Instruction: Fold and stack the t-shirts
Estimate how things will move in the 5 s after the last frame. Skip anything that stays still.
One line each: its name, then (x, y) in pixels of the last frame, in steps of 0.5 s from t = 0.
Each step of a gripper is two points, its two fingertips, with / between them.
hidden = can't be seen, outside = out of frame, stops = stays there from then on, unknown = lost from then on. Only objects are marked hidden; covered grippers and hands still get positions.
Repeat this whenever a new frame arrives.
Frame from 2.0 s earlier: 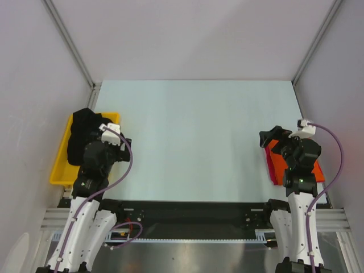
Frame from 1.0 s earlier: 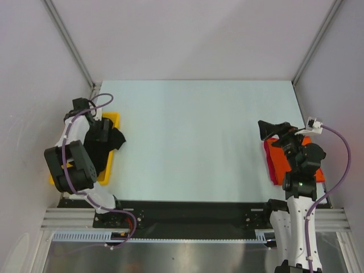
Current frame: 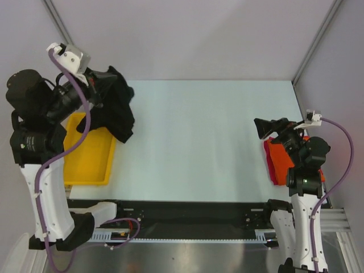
black t-shirt: (111, 108) (158, 142) (167, 158) (182, 159) (182, 159) (182, 159) (181, 144) (181, 100) (194, 95) (198, 145) (197, 145)
robot's left gripper: (116, 73)/(116, 73) (130, 76)/(130, 76) (174, 111)/(174, 111) (201, 103)/(212, 114) (146, 159)/(154, 172) (141, 170)/(148, 182) (144, 156)/(144, 156) (104, 52)/(104, 52) (118, 93)/(118, 93) (135, 163)/(141, 178) (126, 138)/(135, 146)
robot's right gripper: (256, 118)/(271, 120) (229, 122)/(244, 120) (199, 138)/(215, 131) (229, 137)/(240, 141) (220, 152)/(230, 158) (217, 151)/(221, 153) (221, 132)/(221, 132) (262, 35)/(262, 35) (267, 84)/(267, 84) (251, 161)/(251, 161) (248, 143)/(257, 150)

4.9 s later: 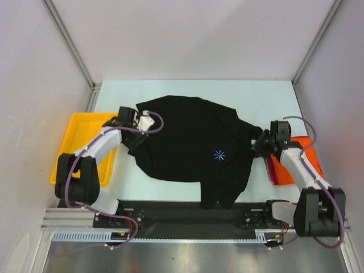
black t-shirt: (197, 145) (197, 145) (197, 145) (190, 142) (189, 102) (186, 59) (191, 89) (192, 128) (193, 132) (189, 125) (189, 124)
robot's left gripper: (127, 140)/(135, 148) (129, 150)/(137, 155) (135, 153)/(135, 153) (116, 164)/(116, 164) (117, 85)/(117, 85) (101, 21)/(101, 21) (115, 81)/(115, 81) (122, 167)/(122, 167) (117, 154)/(117, 154) (121, 139)/(121, 139) (114, 126)/(125, 128)
robot's right gripper: (251, 148)/(253, 151) (243, 157)/(258, 165) (236, 187)/(243, 190) (247, 172)/(247, 172) (240, 75)/(240, 75) (273, 7)/(273, 7) (265, 81)/(265, 81) (252, 158)/(252, 158) (248, 149)/(248, 149) (239, 121)/(239, 121) (239, 112)/(245, 115)

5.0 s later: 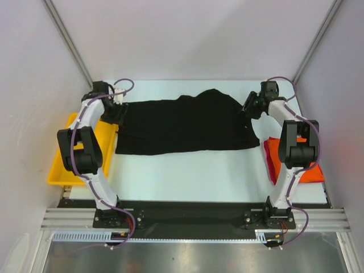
black t-shirt: (189, 124) (189, 124) (189, 124) (190, 136) (190, 150) (190, 153) (191, 154) (191, 153) (191, 153) (195, 152) (196, 152)
robot's left gripper: (113, 123)/(124, 126) (121, 139)/(129, 146) (124, 149)/(125, 149) (121, 157)/(121, 157) (119, 176)/(119, 177) (127, 131)/(134, 140) (125, 117)/(136, 120) (124, 121)/(135, 124) (125, 121)/(136, 124) (126, 117)/(138, 119) (137, 119)/(137, 119)
robot's right gripper: (240, 112)/(246, 115) (245, 133)/(251, 136) (249, 144)/(249, 144) (252, 159)/(252, 159) (258, 170)/(258, 170) (252, 143)/(259, 147) (228, 112)/(236, 113) (210, 119)/(219, 116) (221, 115)/(221, 115) (228, 109)/(228, 109) (227, 111)/(227, 111)

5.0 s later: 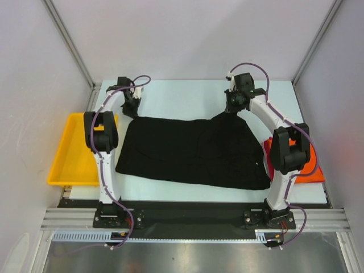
black t-shirt: (196, 152) (195, 160) (195, 164) (195, 164) (195, 164) (195, 164) (195, 164) (194, 162) (190, 150) (193, 160) (193, 161)
robot's left gripper: (137, 119)/(137, 119) (129, 125)/(129, 125) (124, 143)/(126, 145) (123, 133)/(129, 138) (128, 144)/(133, 149) (129, 147)/(129, 147) (128, 146)/(128, 146) (125, 135)/(125, 135) (127, 109)/(127, 109) (128, 142)/(128, 142) (124, 145)/(126, 148)
robot's right gripper: (227, 111)/(227, 111) (236, 137)/(236, 137) (233, 159)/(236, 160) (245, 148)/(250, 150) (240, 152)/(241, 152) (244, 153)/(244, 153) (240, 155)/(243, 157) (248, 150)/(248, 150) (248, 121)/(248, 121) (249, 153)/(249, 153) (250, 162)/(251, 163)

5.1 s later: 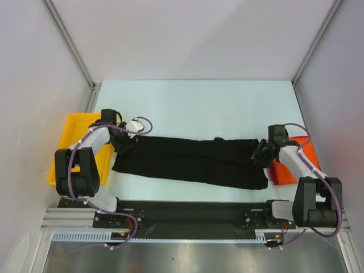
robot's left gripper: (121, 141)/(128, 151) (175, 127)/(179, 136) (204, 151)/(206, 158) (200, 158)/(200, 158) (199, 163)/(199, 163) (199, 164)/(199, 164) (199, 163)/(199, 163) (198, 162)/(198, 164) (196, 150)/(198, 158) (138, 142)/(139, 143) (130, 149)/(131, 150)
robot's right gripper: (250, 161)/(254, 164) (248, 146)/(254, 149) (243, 146)/(246, 147) (248, 148)/(248, 148) (244, 145)/(250, 148) (229, 149)/(235, 150) (236, 150)/(236, 150) (245, 149)/(245, 149) (249, 149)/(255, 151) (249, 172)/(249, 172) (249, 178)/(249, 178)

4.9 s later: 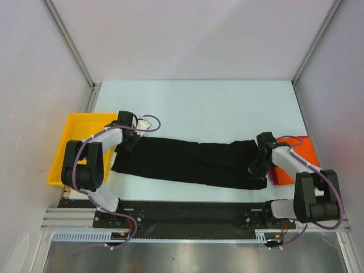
black t-shirt: (191, 163) (191, 158) (185, 148) (185, 147) (186, 147) (186, 147) (186, 146) (187, 142) stops
robot's left gripper: (130, 148)/(131, 150) (135, 163)/(136, 165) (150, 180)/(151, 183) (169, 188)/(172, 192) (170, 178)/(174, 183) (158, 173)/(164, 177) (162, 177)/(164, 178) (176, 187)/(176, 187) (179, 184)/(181, 184) (162, 167)/(164, 173) (152, 175)/(152, 187)
robot's right gripper: (249, 179)/(249, 179) (246, 147)/(246, 147) (220, 101)/(220, 101) (213, 96)/(213, 96) (219, 89)/(223, 91) (228, 95)/(231, 99) (219, 93)/(219, 93) (214, 86)/(214, 86) (214, 82)/(218, 88) (226, 86)/(236, 93) (201, 183)/(213, 184)

